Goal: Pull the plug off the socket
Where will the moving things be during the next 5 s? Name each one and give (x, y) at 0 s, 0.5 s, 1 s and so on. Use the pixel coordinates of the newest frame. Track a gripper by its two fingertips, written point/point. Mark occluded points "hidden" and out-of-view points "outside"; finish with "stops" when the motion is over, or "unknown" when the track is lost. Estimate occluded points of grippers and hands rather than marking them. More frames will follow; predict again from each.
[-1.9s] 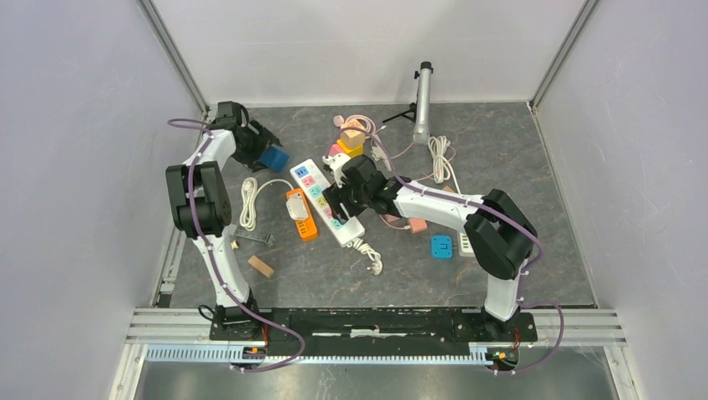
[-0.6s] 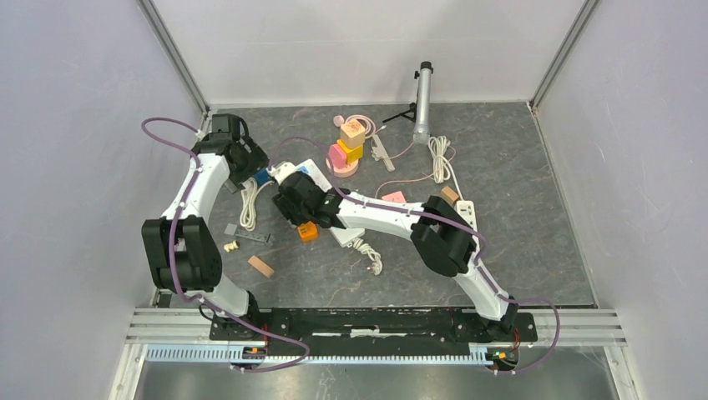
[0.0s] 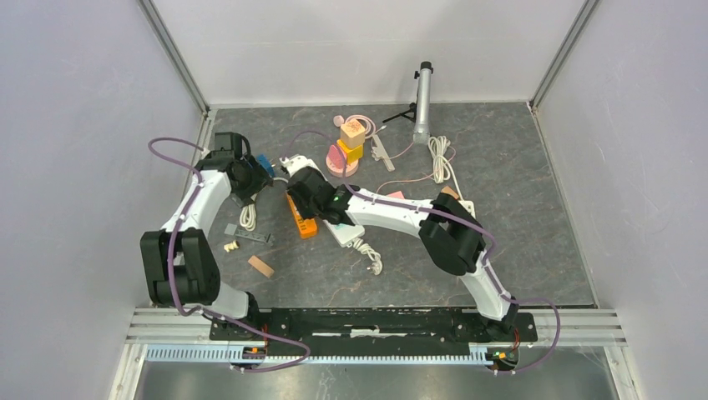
white square plug: hidden (299, 204) (298, 204) (299, 205) (300, 206) (300, 206) (300, 206) (300, 206) hidden (315, 252) (316, 255)
robot's left gripper: (253, 200)/(270, 185) (279, 212)/(292, 199) (286, 217)/(295, 209) (287, 219)/(293, 213) (288, 220)/(293, 215) (288, 220)/(293, 216) (287, 223)/(295, 215) (288, 221)/(294, 215) (281, 207)/(292, 197) (254, 199)/(273, 182) (253, 202)/(273, 185)
robot's right gripper: (300, 207)/(306, 203) (305, 212)/(311, 209) (305, 217)/(315, 212) (296, 211)/(310, 203) (295, 205)/(308, 198) (302, 204)/(306, 202) (301, 203)/(304, 202) (300, 202)/(304, 201) (320, 196)/(324, 193) (320, 254)/(322, 250) (320, 260)/(321, 256)

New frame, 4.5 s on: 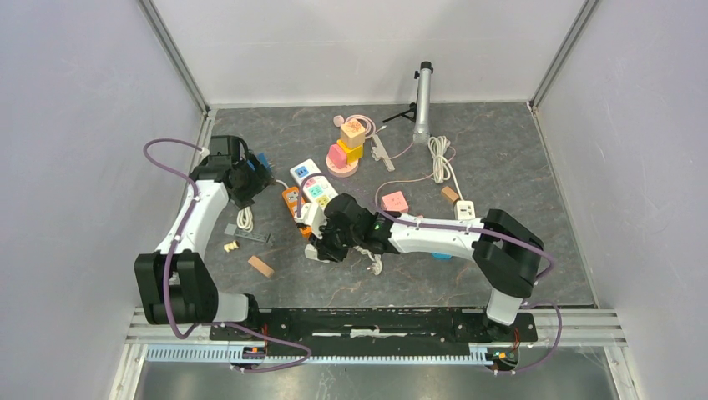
round pink socket: (343, 162) (343, 162) (343, 162) (343, 162) (343, 162) (343, 162) (341, 163) (346, 181) (350, 188) stops
yellow cube adapter: (351, 148) (351, 148) (351, 148) (351, 148) (351, 148) (351, 148) (350, 150) (356, 169) (359, 176) stops
bright pink plug: (337, 155) (337, 155) (337, 155) (337, 155) (337, 155) (337, 155) (336, 156) (341, 173) (345, 181) stops
robot's left gripper: (253, 200)/(273, 183) (253, 202)/(273, 185) (253, 204)/(273, 186) (246, 207)/(270, 187) (259, 194)/(280, 175) (272, 189)/(291, 171) (278, 189)/(296, 172) (296, 194)/(313, 179) (322, 187)/(339, 173) (332, 185)/(349, 173) (334, 181)/(344, 175)
robot's right gripper: (319, 255)/(321, 251) (319, 262)/(321, 256) (315, 275)/(319, 253) (329, 205)/(349, 180) (349, 153)/(376, 142) (345, 143)/(370, 132) (343, 135)/(359, 128) (351, 156)/(368, 149) (359, 177)/(383, 168) stops

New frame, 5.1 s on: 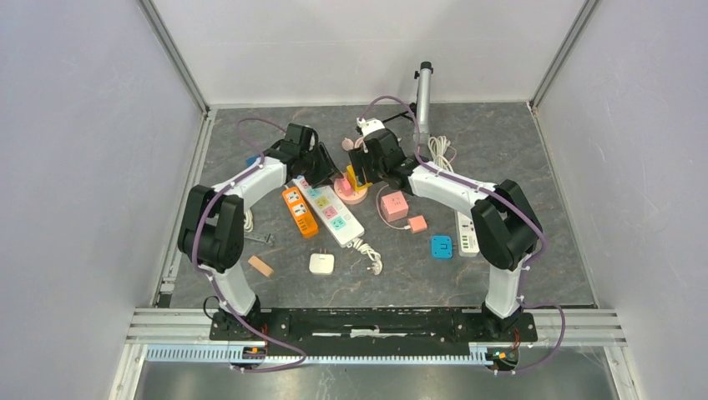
bright pink plug: (343, 183) (343, 183) (343, 184) (341, 186) (340, 187) (339, 186) (339, 185) (329, 167) (331, 156) (333, 160) (332, 164)
robot's left gripper: (332, 182)/(341, 176) (325, 190)/(342, 179) (333, 186)/(345, 178) (337, 185)/(341, 183) (338, 186)/(341, 183) (338, 186)/(341, 184) (339, 181)/(343, 178) (323, 170)/(327, 167) (330, 151)/(333, 149) (323, 166)/(339, 155) (316, 157)/(336, 143)
robot's right gripper: (358, 175)/(378, 167) (358, 174)/(379, 166) (356, 172)/(377, 165) (352, 171)/(371, 163) (351, 174)/(369, 166) (351, 174)/(369, 167) (351, 174)/(369, 167) (351, 183)/(375, 171) (347, 168)/(373, 156) (351, 162)/(377, 151) (353, 165)/(378, 154)

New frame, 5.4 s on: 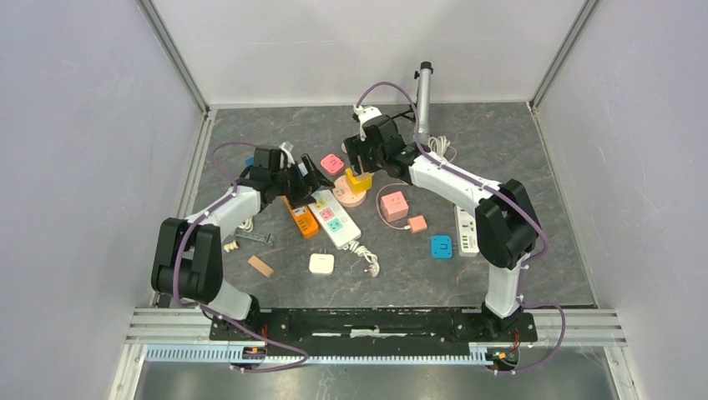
robot's left gripper: (316, 198)/(333, 185) (333, 190)/(346, 177) (345, 188)/(352, 180) (346, 188)/(352, 182) (345, 191)/(352, 184) (345, 190)/(352, 184) (343, 192)/(353, 184) (344, 191)/(354, 183) (348, 187)/(353, 182) stops

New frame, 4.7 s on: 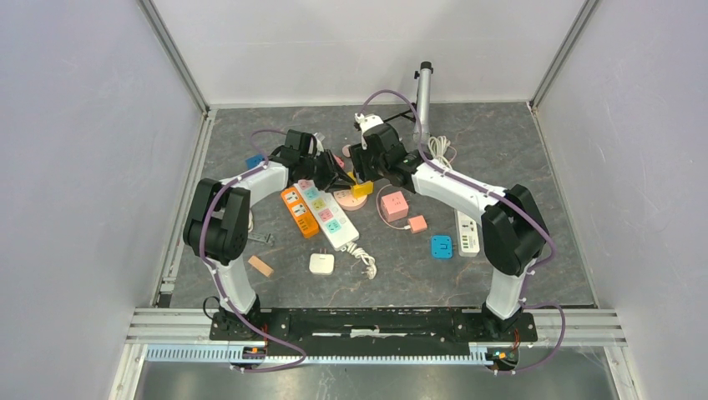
robot's right gripper: (356, 173)/(373, 166) (356, 173)/(373, 166) (355, 173)/(372, 167) (356, 174)/(373, 167) (356, 174)/(373, 167) (355, 174)/(372, 167) (353, 175)/(370, 167) (354, 173)/(371, 166) (355, 173)/(372, 165) (355, 174)/(371, 165) (355, 157)/(372, 149)

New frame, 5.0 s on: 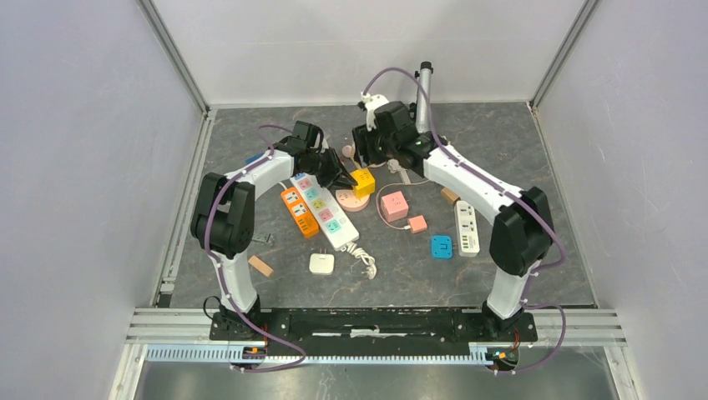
tan cube adapter: hidden (380, 127) (419, 108) hidden (491, 195) (485, 185) (484, 179) stops
robot's left gripper: (352, 189)/(355, 186) (349, 187)/(355, 182) (324, 169)/(342, 160) (285, 172)/(313, 160) (276, 180)/(303, 166) (289, 181)/(312, 166) (311, 190)/(330, 179) (325, 200)/(339, 193) (332, 196)/(343, 189) stops
robot's right gripper: (355, 158)/(372, 150) (367, 131)/(385, 122) (450, 115)/(473, 113) (482, 187)/(502, 190) (484, 189)/(503, 191) (470, 183)/(499, 185) (454, 137)/(482, 136) (361, 173)/(385, 157) (354, 185)/(376, 173) (355, 184)/(371, 177) (355, 183)/(371, 176)

